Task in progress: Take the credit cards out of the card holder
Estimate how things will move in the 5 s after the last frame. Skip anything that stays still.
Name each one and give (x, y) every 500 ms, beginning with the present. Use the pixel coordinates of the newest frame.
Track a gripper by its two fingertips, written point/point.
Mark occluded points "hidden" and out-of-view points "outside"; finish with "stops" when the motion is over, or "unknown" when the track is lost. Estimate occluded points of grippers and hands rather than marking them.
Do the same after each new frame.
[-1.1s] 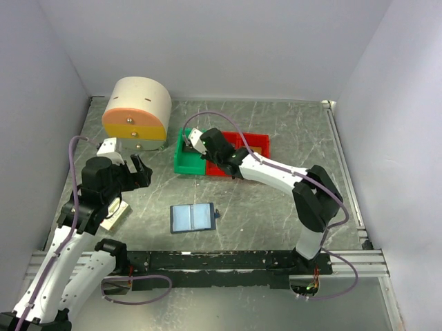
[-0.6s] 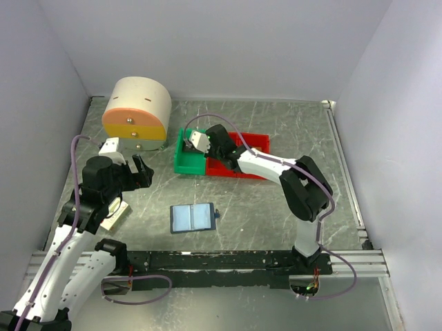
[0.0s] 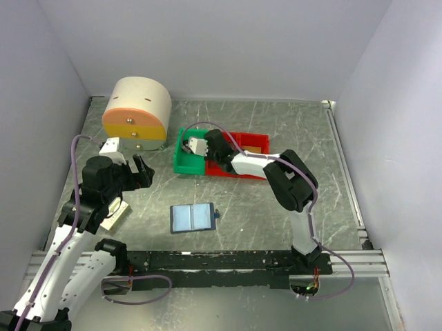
robot's left gripper: (131, 172)/(153, 171) (131, 173)/(153, 171) (131, 173)/(153, 171) (131, 173)/(154, 171) (132, 174)/(154, 171) (133, 175)/(155, 172) (149, 181)/(167, 179) (173, 204)/(186, 203) (174, 222)/(184, 221) (177, 221)/(183, 221) (174, 219)/(179, 219)
robot's right gripper: (222, 146)/(222, 146) (221, 147)/(222, 144) (222, 150)/(224, 143) (219, 150)/(224, 140) (210, 135)/(225, 128) (190, 195)/(203, 194) (193, 217)/(206, 218) (202, 217)/(213, 219) (200, 217)/(209, 218) (198, 219)/(199, 219) (196, 215)/(197, 215)

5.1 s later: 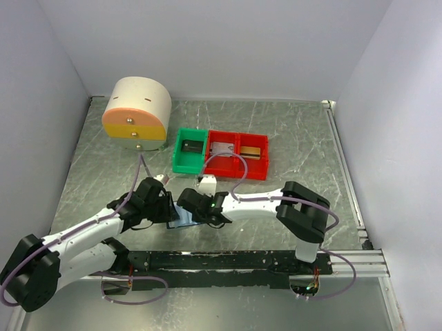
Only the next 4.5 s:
blue card holder: (187, 214) (193, 217) (193, 218) (194, 218) stops
robot's left gripper: (172, 218)/(179, 217) (172, 220)/(182, 220) (169, 213)/(182, 212) (178, 219)/(190, 218) (171, 220)/(184, 219) (180, 222)/(180, 222) (178, 209)/(185, 209) (163, 190)/(183, 189) (126, 170)/(150, 165) (98, 155)/(126, 147)
robot's right gripper: (198, 215)/(199, 215) (201, 219)/(203, 219) (203, 214)/(213, 213) (198, 215)/(203, 215) (195, 215)/(200, 216) (195, 215)/(199, 216) (205, 207)/(213, 208) (225, 171)/(239, 174) (244, 162)/(267, 164) (257, 137)/(287, 137)

